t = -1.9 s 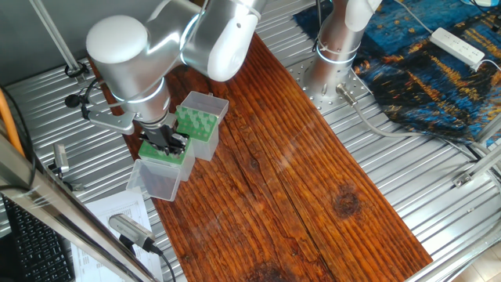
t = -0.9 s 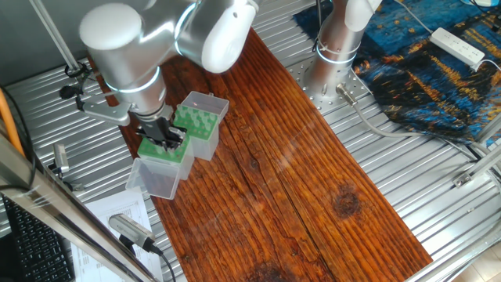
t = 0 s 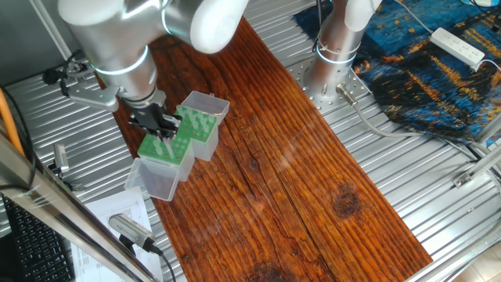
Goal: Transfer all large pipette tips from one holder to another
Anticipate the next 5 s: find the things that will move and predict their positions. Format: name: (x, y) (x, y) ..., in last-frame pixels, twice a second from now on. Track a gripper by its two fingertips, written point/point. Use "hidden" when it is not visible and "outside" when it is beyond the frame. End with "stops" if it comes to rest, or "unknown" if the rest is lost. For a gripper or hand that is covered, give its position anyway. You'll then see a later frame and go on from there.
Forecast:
large clear pipette tip: (170, 150) (167, 143) (164, 131) (164, 117) (167, 110) (168, 109) (170, 107) (172, 108) (176, 108) (178, 108) (180, 109)
gripper: (167, 139)/(164, 138) (163, 129)/(159, 129) (157, 118)/(153, 117) (157, 100)/(153, 100) (161, 94)/(157, 94) (166, 90)/(162, 90) (164, 92)/(160, 91) (168, 92)/(165, 92) (170, 93)/(167, 93) (172, 93)/(169, 92) (175, 92)/(171, 92)

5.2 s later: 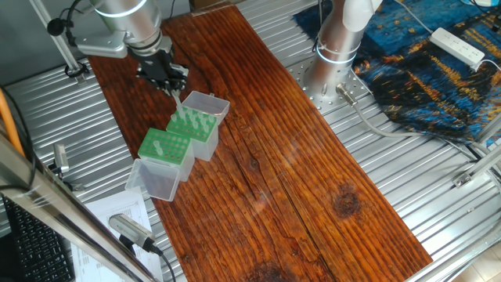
large clear pipette tip: (181, 109) (180, 110) (183, 117) (185, 121) stops
gripper: (175, 93)/(172, 92) (174, 95)/(171, 94) (176, 95)/(168, 94) (171, 102)/(164, 101) (162, 120)/(155, 118) (159, 137)/(153, 135) (161, 150)/(154, 148) (162, 153)/(155, 152) stops

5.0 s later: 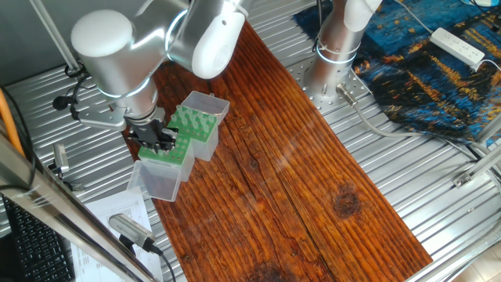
large clear pipette tip: (164, 158) (164, 158) (163, 157) (161, 155) (159, 151) (157, 146) (163, 135) (168, 124) (177, 118) (189, 116) (192, 117)
gripper: (165, 152)/(158, 151) (163, 152)/(158, 152) (161, 150)/(158, 149) (157, 144)/(154, 144) (154, 139)/(151, 139) (153, 133)/(150, 132) (151, 121)/(148, 121) (161, 108)/(158, 108) (173, 102)/(170, 102) (186, 100)/(183, 99) (191, 102)/(188, 102)

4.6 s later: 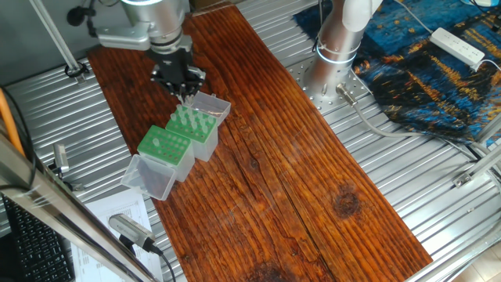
large clear pipette tip: (191, 116) (193, 118) (195, 119) (197, 128) (198, 132) stops
gripper: (187, 99)/(184, 99) (192, 103)/(189, 102) (193, 103)/(190, 103) (195, 105)/(188, 104) (185, 108)/(177, 107) (163, 121)/(156, 121) (161, 130)/(154, 129) (154, 138)/(147, 137) (157, 138)/(149, 137) (162, 143)/(150, 139) (159, 143)/(153, 141)

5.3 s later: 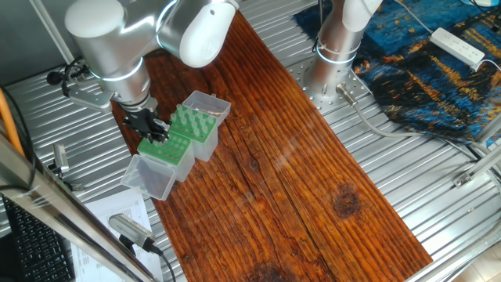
large clear pipette tip: (161, 153) (161, 153) (160, 150) (158, 145) (156, 138) (156, 131) (161, 118) (165, 113) (171, 110) stops
gripper: (159, 143)/(153, 141) (158, 143)/(154, 142) (156, 140)/(153, 139) (152, 133)/(149, 132) (150, 125)/(147, 124) (149, 116)/(145, 115) (156, 104)/(152, 104) (161, 98)/(158, 98) (166, 96)/(163, 95) stops

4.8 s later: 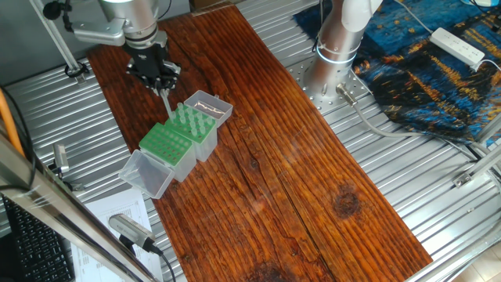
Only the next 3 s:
large clear pipette tip: (169, 107) (169, 107) (171, 108) (174, 117) (177, 126) stops

